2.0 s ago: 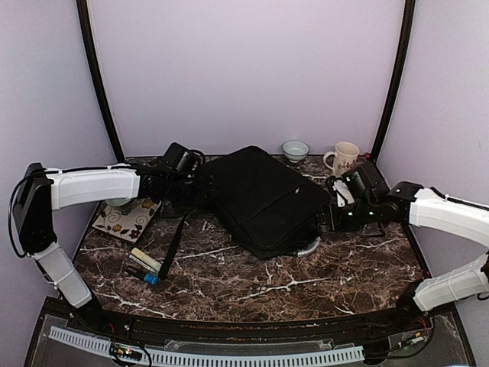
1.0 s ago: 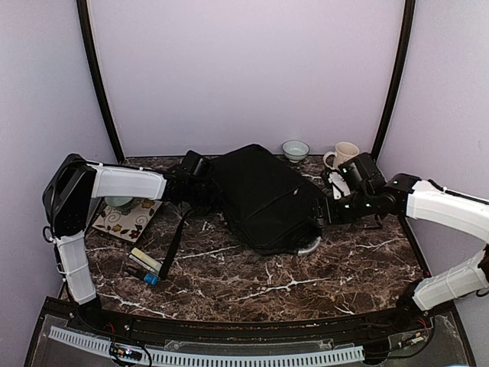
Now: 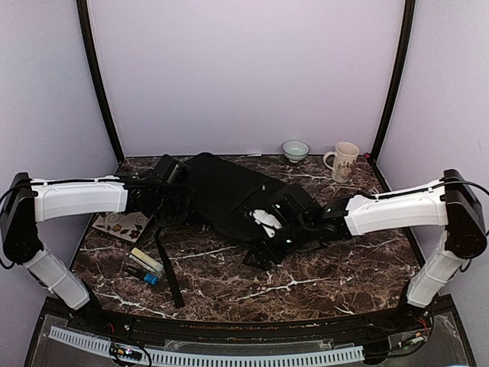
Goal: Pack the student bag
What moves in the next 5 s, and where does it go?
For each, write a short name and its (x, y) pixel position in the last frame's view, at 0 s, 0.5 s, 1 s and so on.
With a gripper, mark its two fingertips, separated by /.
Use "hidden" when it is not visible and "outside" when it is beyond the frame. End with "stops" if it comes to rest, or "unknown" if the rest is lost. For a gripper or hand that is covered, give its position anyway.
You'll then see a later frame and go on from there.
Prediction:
robot's left gripper: (193, 207)/(194, 206) (197, 204)/(198, 203) (201, 210)/(217, 204) (216, 196)/(224, 210) (212, 217)/(211, 237) (210, 220)/(207, 238) (213, 205)/(208, 235) (207, 208)/(205, 223) (219, 200)/(219, 202) (239, 214)/(240, 215) (246, 215)/(247, 216)
robot's right gripper: (246, 261)/(261, 245) (263, 225)/(281, 217) (287, 232)/(307, 224) (298, 227)/(319, 221) (302, 227)/(323, 222) (304, 226)/(326, 222) (306, 227)/(327, 222) (305, 229)/(327, 225) (297, 229)/(319, 223) (267, 229)/(286, 216) (273, 231)/(290, 221)

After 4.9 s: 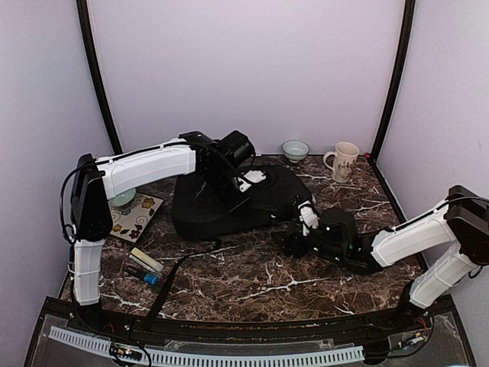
black backpack: (237, 202) (238, 206) (238, 208) (238, 209) (238, 209) (235, 208) (234, 208) (234, 208) (233, 208) (234, 209) (232, 212)
robot's left gripper: (245, 215)/(246, 216) (251, 217)/(252, 218) (252, 220)/(253, 221) (252, 219)/(253, 220) (253, 221)/(254, 222) (249, 221)/(250, 221) (249, 222)/(250, 223) (250, 222)/(251, 222) (251, 220)/(252, 220) (250, 221)/(252, 221) (234, 230)/(235, 231)
robot's right gripper: (272, 234)/(289, 224) (270, 229)/(289, 220) (272, 225)/(284, 219) (273, 220)/(280, 217) (277, 222)/(277, 222) (282, 224)/(282, 224) (277, 236)/(287, 232) (271, 226)/(281, 223) (275, 217)/(275, 217) (282, 224)/(282, 224) (294, 235)/(294, 235)

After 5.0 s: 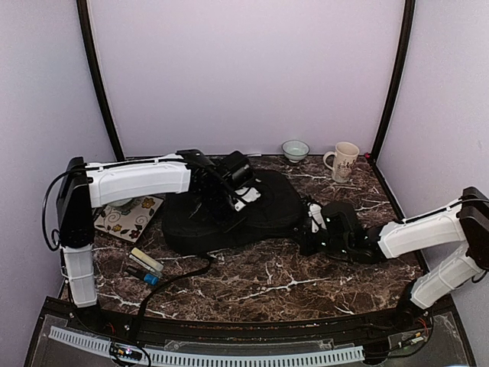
black backpack: (231, 212) (226, 214) (256, 213) (253, 212) (247, 210) (245, 209) (241, 210) (238, 211) (237, 215) (234, 213) (233, 211)
robot's left gripper: (233, 229)/(234, 230) (210, 233)/(210, 235) (221, 209)/(223, 217) (207, 174)/(222, 202) (240, 222)/(249, 245) (242, 236)/(244, 242) (232, 235)/(232, 237) (226, 240)/(226, 242) (202, 213)/(216, 242) (203, 222)/(224, 243) (219, 239)/(226, 246)
robot's right gripper: (295, 235)/(295, 235) (295, 235)/(295, 235) (292, 257)/(292, 257) (273, 256)/(273, 256) (262, 254)/(262, 254) (259, 255)/(259, 255) (261, 248)/(262, 248) (266, 251)/(266, 251) (256, 258)/(256, 258) (249, 253)/(249, 253) (245, 252)/(245, 252)

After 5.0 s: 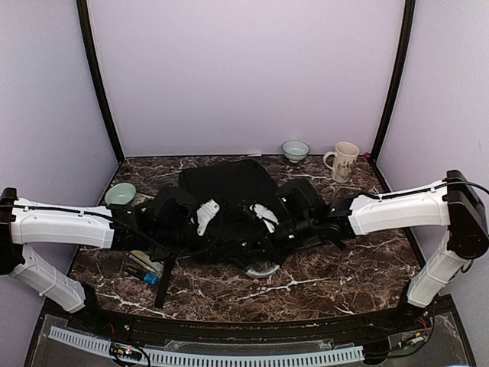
black backpack: (233, 211) (233, 210) (230, 212) (228, 213) (226, 213) (226, 214) (231, 216) (252, 214) (261, 213) stops
robot's left gripper: (221, 240)/(226, 244) (223, 238)/(224, 239) (215, 240)/(216, 241) (215, 225)/(234, 246) (234, 237)/(240, 244) (221, 236)/(221, 236) (220, 242)/(221, 242) (238, 229)/(240, 233) (224, 212)/(234, 236) (253, 232)/(254, 252) (257, 245)/(257, 246)
robot's right gripper: (245, 252)/(245, 252) (252, 246)/(252, 246) (265, 248)/(265, 248) (262, 252)/(262, 252) (255, 252)/(255, 252) (266, 239)/(266, 239) (281, 246)/(281, 246) (288, 262)/(288, 262) (272, 264)/(272, 264) stops

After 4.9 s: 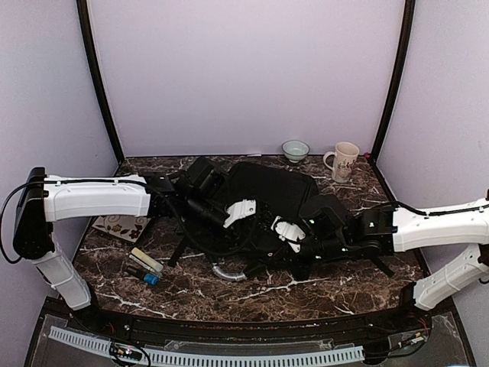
black backpack: (261, 213) (258, 214) (256, 214) (253, 214) (252, 216) (253, 215) (256, 215) (243, 217) (239, 218) (238, 217) (243, 215)
robot's left gripper: (256, 243)/(255, 251) (253, 241)/(253, 241) (246, 236)/(246, 237) (245, 227)/(245, 227) (241, 220)/(248, 243) (239, 242)/(241, 256) (249, 247)/(249, 248) (213, 246)/(214, 246) (205, 226)/(216, 260) (196, 208)/(220, 234) (190, 204)/(217, 214)
robot's right gripper: (271, 261)/(271, 261) (281, 249)/(281, 249) (282, 247)/(282, 247) (273, 251)/(273, 251) (272, 257)/(272, 257) (273, 255)/(273, 255) (292, 250)/(292, 250) (292, 245)/(292, 245) (281, 238)/(281, 238) (288, 231)/(288, 231) (304, 217)/(304, 217)

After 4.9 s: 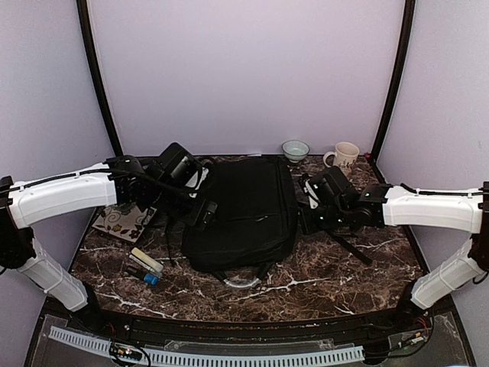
robot's left gripper: (191, 209)/(218, 221) (174, 201)/(200, 207) (224, 202)/(244, 209) (265, 218)/(276, 232) (266, 220)/(276, 227) (267, 228)/(277, 233) (270, 235)/(280, 238) (268, 233)/(275, 236) (272, 236)/(278, 238) (272, 236)/(272, 236) (274, 236)/(274, 237)
robot's right gripper: (303, 218)/(303, 218) (312, 209)/(336, 205) (297, 209)/(320, 209) (306, 222)/(327, 226) (311, 225)/(332, 229) (312, 226)/(333, 230) (312, 227)/(333, 230) (313, 227)/(333, 230) (313, 228)/(333, 231) (313, 229)/(334, 231) (301, 228)/(323, 230)

